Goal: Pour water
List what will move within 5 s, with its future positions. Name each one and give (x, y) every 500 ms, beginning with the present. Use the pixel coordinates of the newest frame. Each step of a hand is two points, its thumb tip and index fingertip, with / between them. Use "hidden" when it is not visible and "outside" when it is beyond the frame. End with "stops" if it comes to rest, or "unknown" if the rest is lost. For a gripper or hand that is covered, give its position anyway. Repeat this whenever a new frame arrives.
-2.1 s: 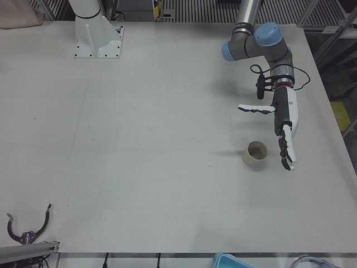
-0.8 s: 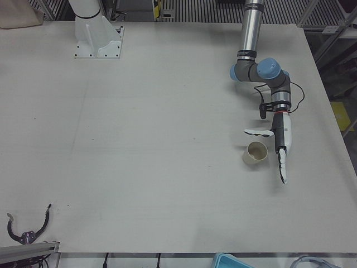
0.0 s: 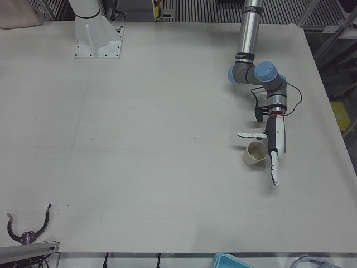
beige cup: (255, 153) (254, 153) (254, 153) (253, 153) (247, 152) (233, 148) (219, 144) (214, 142) stops
white five-fingered robot hand: (238, 135)/(277, 184) (237, 136)/(276, 185) (238, 140)/(267, 178) (238, 145)/(256, 169) (234, 147)/(245, 162) (219, 142)/(230, 159) (205, 138)/(216, 156) (200, 136)/(211, 154) stops

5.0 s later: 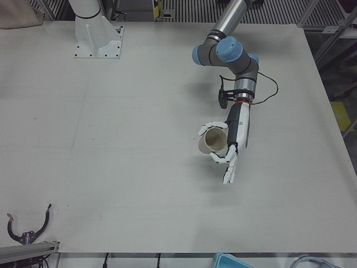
beige cup: (213, 141) (213, 140) (213, 139) (215, 137) (218, 136) (221, 134) (223, 133) (224, 132) (209, 134) (184, 136) (129, 126)
white five-fingered robot hand: (199, 135)/(210, 153) (199, 134)/(211, 152) (199, 133)/(211, 151) (201, 132)/(213, 150) (204, 130)/(217, 148) (208, 128)/(220, 146) (209, 127)/(222, 145) (210, 126)/(223, 144) (195, 127)/(207, 147) (171, 128)/(179, 149) (120, 117)/(119, 140)

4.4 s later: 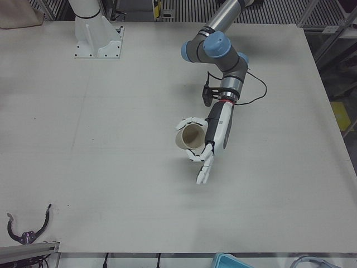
beige cup: (190, 137) (135, 127) (80, 118) (62, 108) (47, 98) (43, 96) (41, 96) (41, 95) (40, 95) (48, 97) (116, 112)
white five-fingered robot hand: (176, 129)/(186, 150) (126, 119)/(126, 141) (75, 108)/(66, 133) (59, 99)/(48, 122) (45, 90)/(32, 112) (42, 88)/(27, 110) (41, 87)/(25, 109) (40, 86)/(24, 109) (39, 86)/(24, 109) (46, 87)/(32, 112) (109, 104)/(106, 125)

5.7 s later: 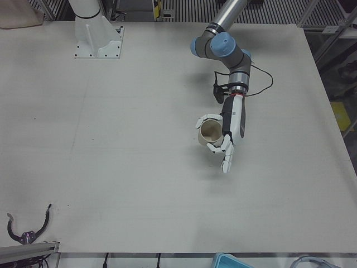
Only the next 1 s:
beige cup: (210, 133) (220, 137) (230, 141)
white five-fingered robot hand: (196, 128)/(208, 144) (207, 132)/(217, 150) (217, 136)/(227, 156)

